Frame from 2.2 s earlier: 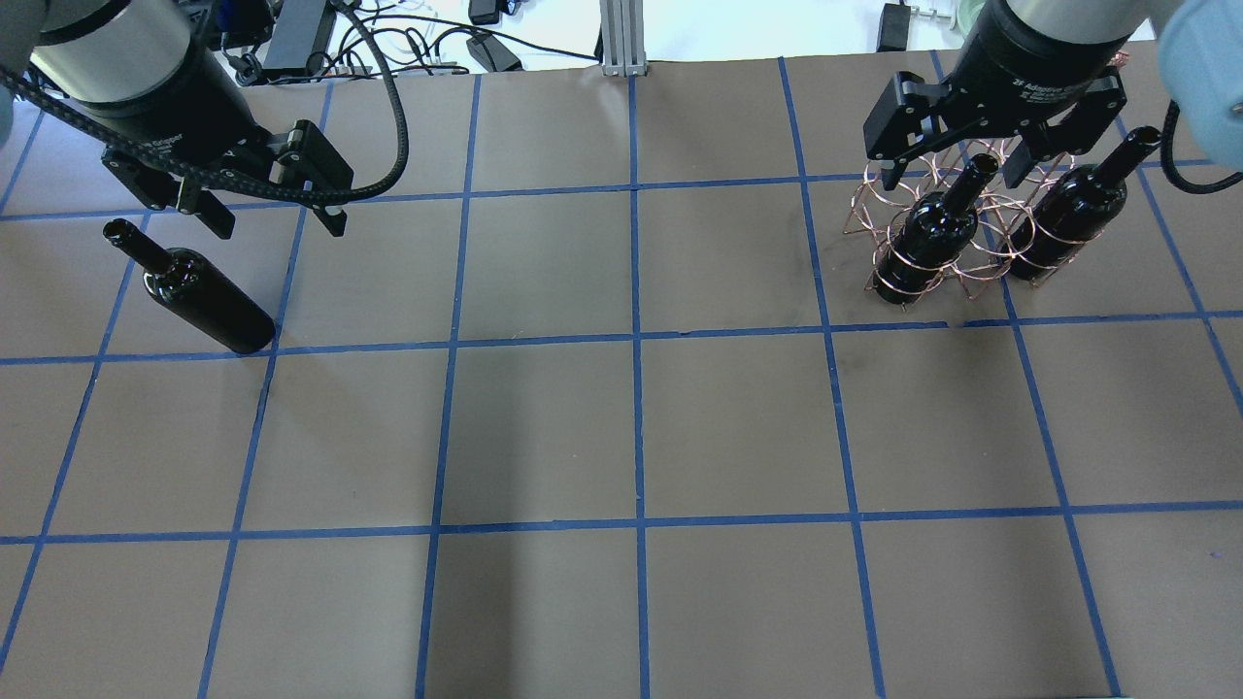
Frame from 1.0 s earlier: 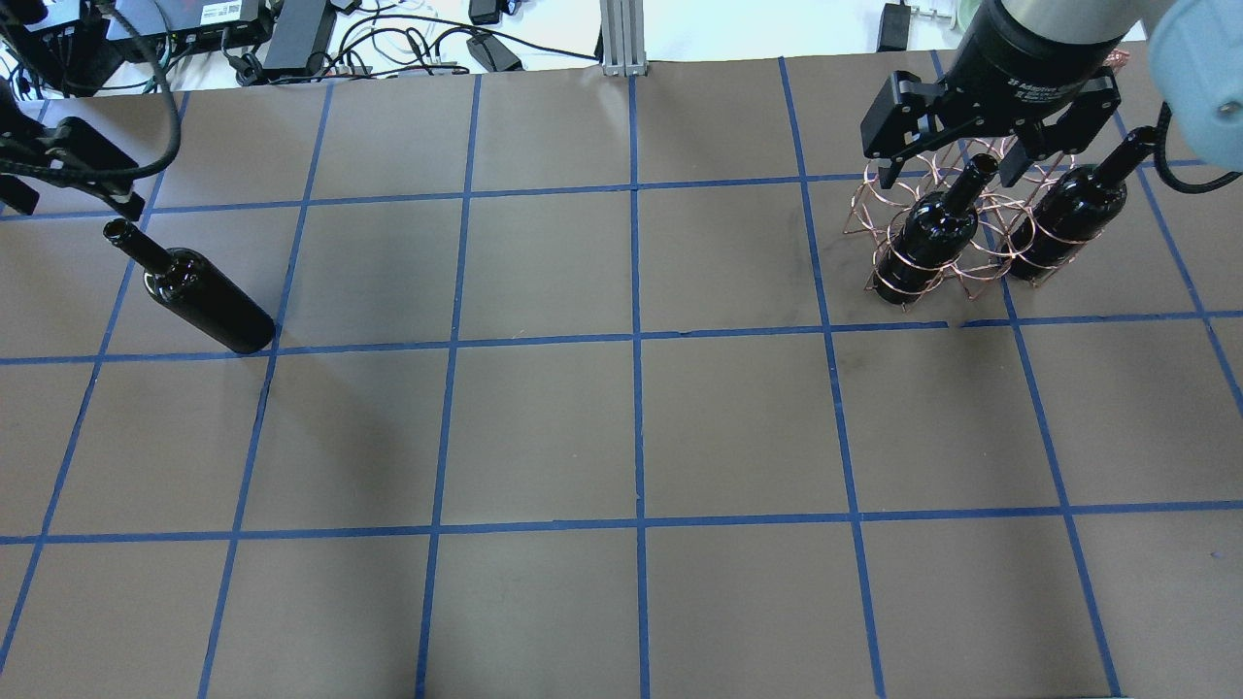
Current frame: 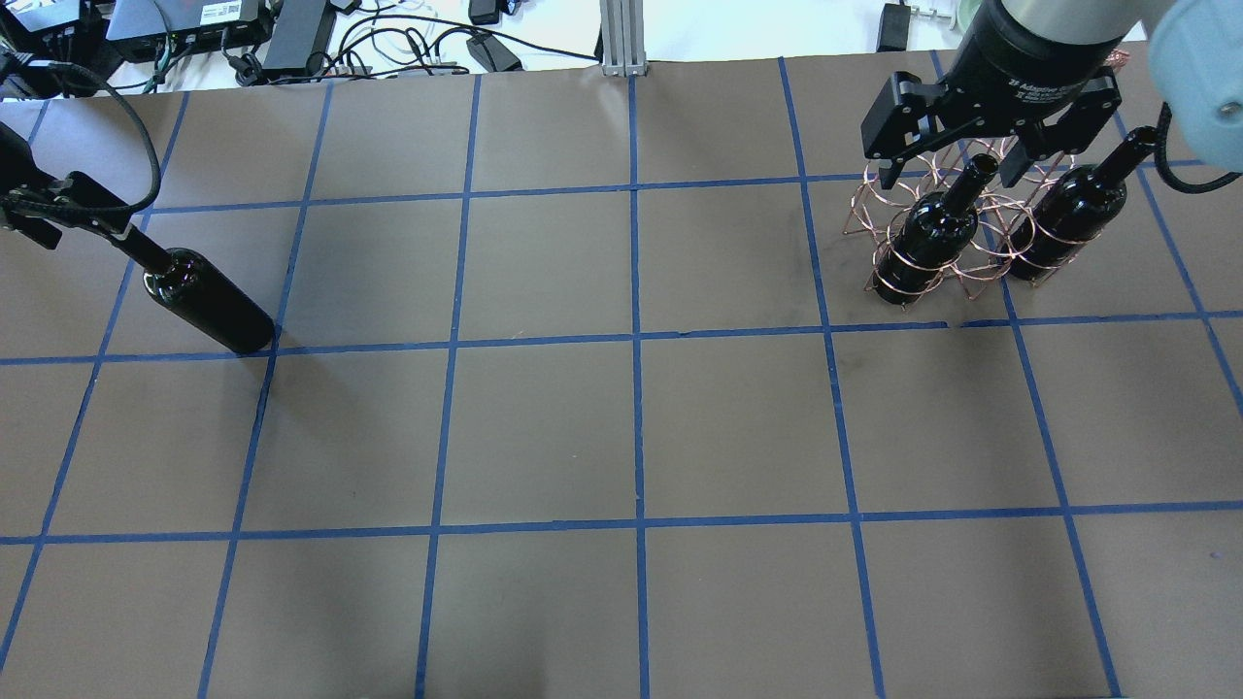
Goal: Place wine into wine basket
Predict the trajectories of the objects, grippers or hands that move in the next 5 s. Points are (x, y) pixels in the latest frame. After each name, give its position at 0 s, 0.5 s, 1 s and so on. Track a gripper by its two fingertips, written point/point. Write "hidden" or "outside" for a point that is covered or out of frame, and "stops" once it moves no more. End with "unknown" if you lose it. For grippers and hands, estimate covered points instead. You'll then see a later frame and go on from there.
dark wine bottle: (202, 295) (202, 295) (202, 295) (202, 295) (202, 295) (200, 294) (212, 291) (311, 313) (444, 360) (573, 416) (600, 426)
robot's left gripper: (56, 240)/(133, 245) (83, 246)/(157, 247) (94, 248)/(168, 247) (107, 245)/(181, 243) (114, 250)/(174, 249) (134, 252)/(161, 251) (135, 245)/(162, 245) (235, 257)/(264, 255) (424, 331)/(456, 329) (547, 391)/(580, 391) (569, 401)/(601, 402)

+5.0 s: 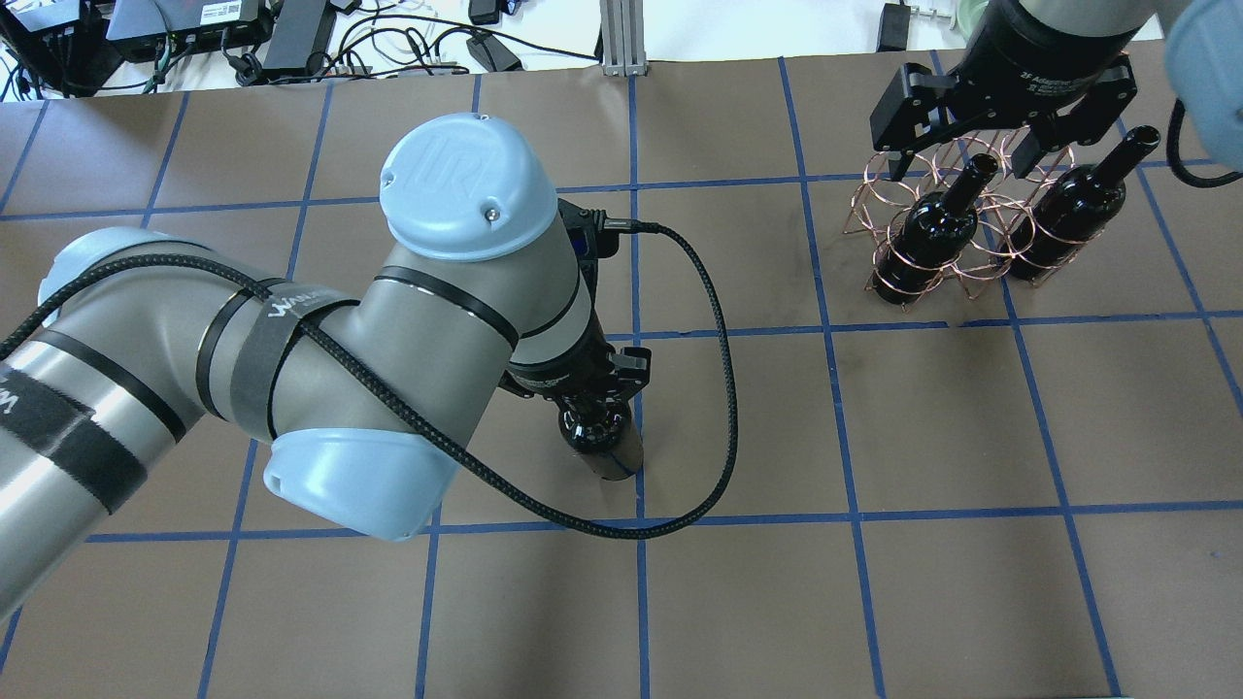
robot's left gripper: (569, 401)/(601, 402) (568, 405)/(600, 406) (572, 409)/(604, 410) (570, 414)/(601, 416) (568, 417)/(600, 418) (565, 417)/(600, 419) (551, 388)/(607, 390) (401, 279)/(498, 281) (261, 220)/(365, 219) (173, 209)/(277, 205) (150, 232)/(255, 227)
robot's right gripper: (897, 170)/(1012, 168) (896, 171)/(1010, 169) (896, 172)/(1010, 169) (897, 171)/(1011, 169) (897, 174)/(1011, 171) (898, 174)/(1012, 172) (898, 176)/(1012, 173) (898, 179)/(1012, 176) (828, 208)/(940, 197) (685, 281)/(793, 266) (571, 341)/(677, 324)

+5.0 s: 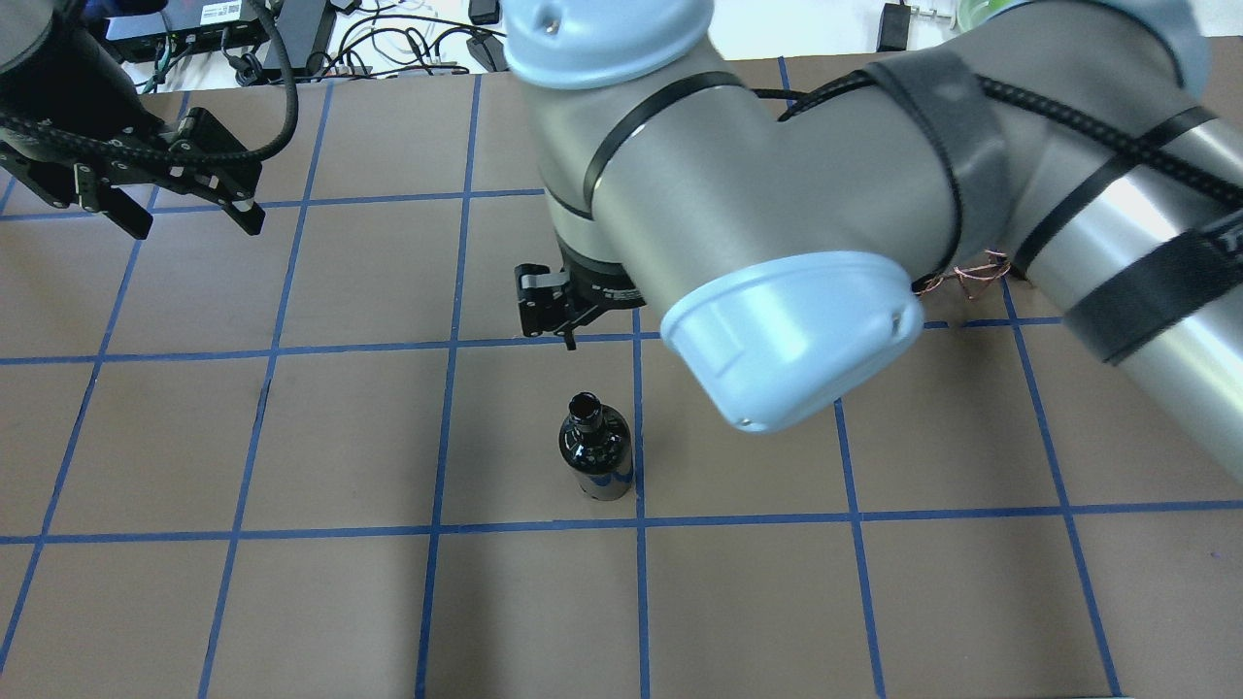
robot's right gripper: (579, 338)/(685, 322) (523, 376)/(625, 360) (539, 393)/(631, 376) (551, 398)/(640, 382) (554, 402)/(634, 388) (564, 408)/(630, 396) (570, 412)/(623, 401) (581, 405)/(592, 403) (577, 401)/(584, 400) (550, 405)/(617, 395) (560, 424)/(625, 413)

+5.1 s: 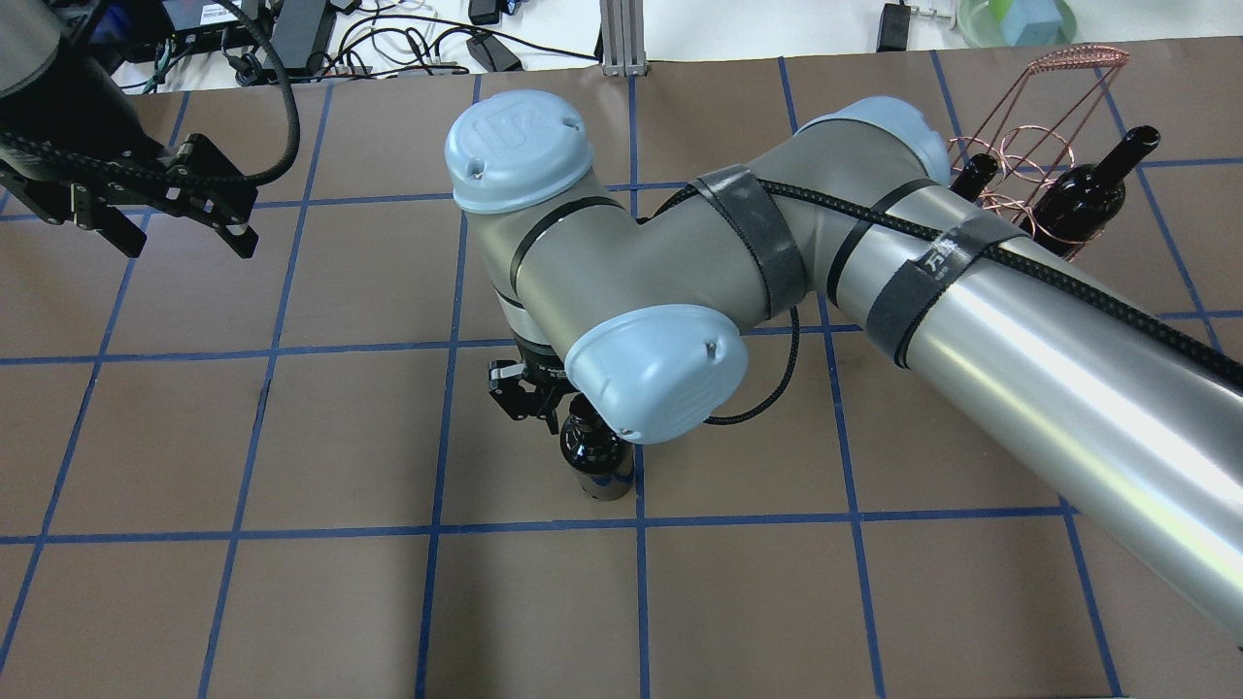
dark wine bottle: (596, 449) (587, 443) (628, 400) (782, 352) (965, 305) (1054, 264) (1081, 227) (1107, 190) (1087, 182) (1059, 179) (1047, 179)
robot's left gripper: (144, 249)/(249, 249) (144, 249)/(249, 249) (143, 249)/(248, 249) (142, 249)/(247, 249) (141, 249)/(246, 250) (140, 249)/(246, 250) (140, 249)/(246, 250) (140, 249)/(247, 247) (191, 251)/(304, 241) (242, 251)/(351, 242) (244, 250)/(352, 244)
robot's right gripper: (560, 425)/(624, 415) (567, 422)/(599, 417) (603, 372)/(637, 368) (750, 299)/(786, 291) (992, 236)/(1029, 221) (1172, 221)/(1207, 200) (1212, 165)/outside (1178, 132)/(1208, 111) (1141, 121)/(1169, 101) (1108, 123)/(1132, 104) (1094, 122)/(1118, 103)

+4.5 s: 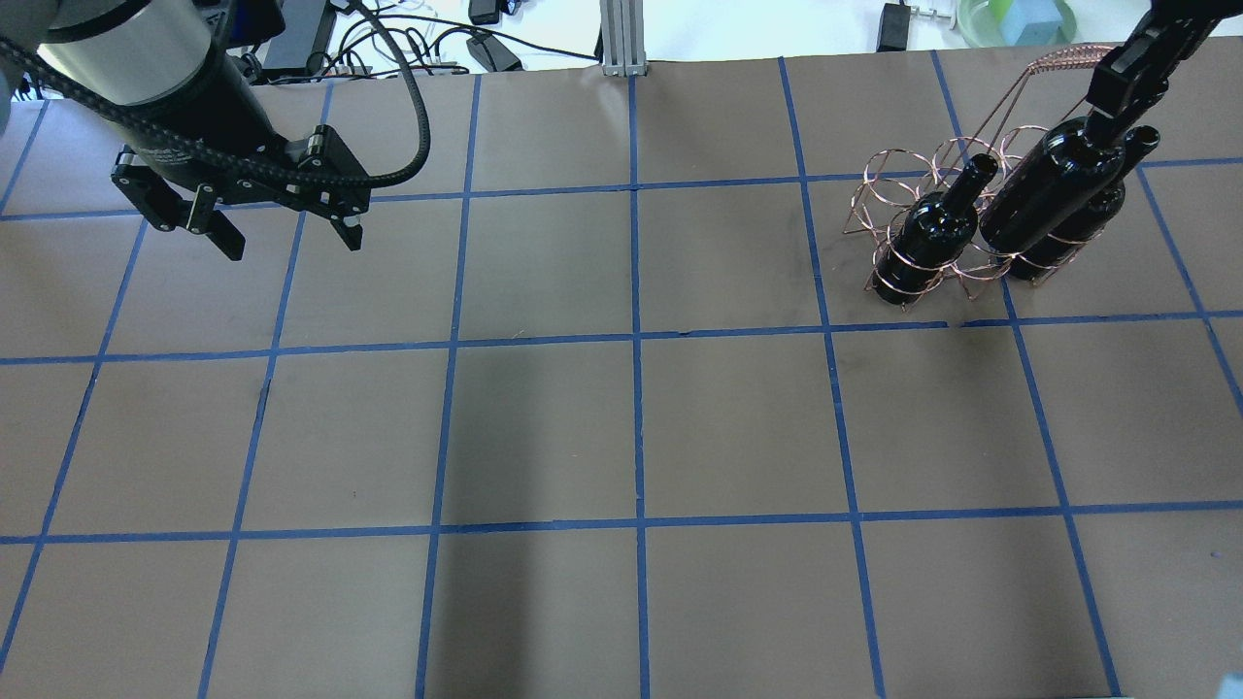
dark wine bottle: (1057, 179) (1046, 179) (1040, 186) (1034, 193) (1029, 199) (1023, 202) (1018, 206) (1014, 214) (1008, 225) stops
robot's right gripper: (1106, 123)/(1130, 104) (1093, 122)/(1117, 104) (1085, 124)/(1108, 106) (1077, 142)/(1098, 124) (1071, 148)/(1091, 130) (1065, 148)/(1085, 131) (1055, 151)/(1074, 134) (1054, 153)/(1078, 132) (1065, 142)/(1117, 98) (1090, 124)/(1181, 85) (1001, 144)/(1125, 143)

